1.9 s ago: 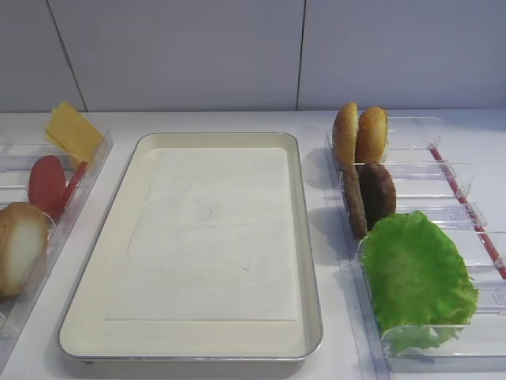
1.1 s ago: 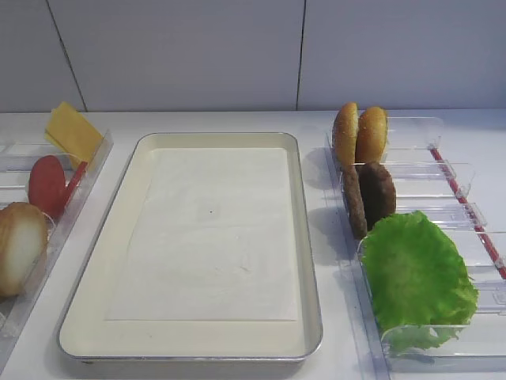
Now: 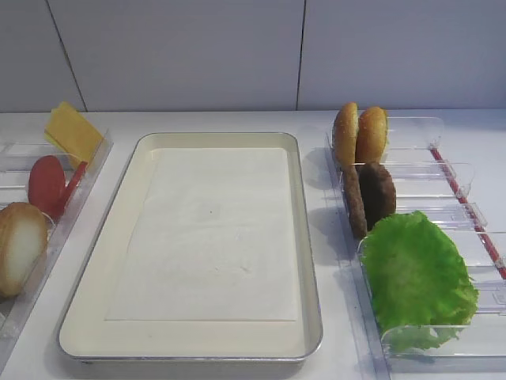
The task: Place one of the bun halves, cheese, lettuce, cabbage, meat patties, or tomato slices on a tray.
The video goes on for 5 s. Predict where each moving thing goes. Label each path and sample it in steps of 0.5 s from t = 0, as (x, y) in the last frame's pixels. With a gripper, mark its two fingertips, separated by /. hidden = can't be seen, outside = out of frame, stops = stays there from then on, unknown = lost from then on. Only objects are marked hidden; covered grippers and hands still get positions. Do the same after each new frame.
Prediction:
bun half with pale cut face: (21, 249) (21, 249) (21, 249) (21, 249) (21, 249) (21, 249) (21, 249) (21, 249) (21, 249) (22, 240) (26, 217)
robot's left gripper: outside outside outside outside outside/(7, 190) (3, 200)/(20, 201) outside/(20, 206) outside/(21, 212) outside/(23, 215) (1, 221)/(18, 221) (2, 218)/(15, 218)

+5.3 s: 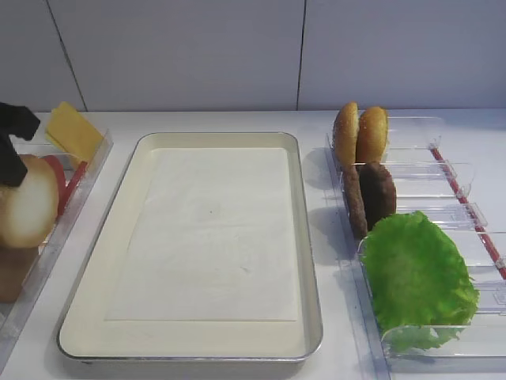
bun half with pale cut face: (28, 202) (74, 189) (159, 196) (212, 218) (215, 238) (213, 248) (207, 256) (201, 264) (198, 268) stops
robot's left gripper: (2, 175)/(15, 175) (49, 150)/(61, 147) (146, 174)/(155, 169) (195, 210)/(205, 205) (195, 221)/(204, 217) (191, 233)/(200, 229) (170, 249)/(202, 241) (153, 257)/(187, 254) (132, 233)/(168, 235) (58, 172)/(97, 184) (6, 123)/(53, 135)

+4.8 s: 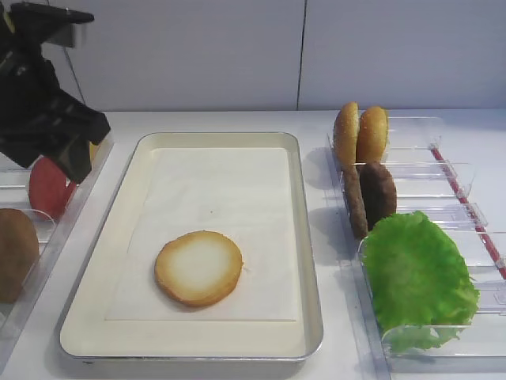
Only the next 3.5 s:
robot's left gripper: (37, 158)/(80, 170) outside outside outside outside outside outside outside

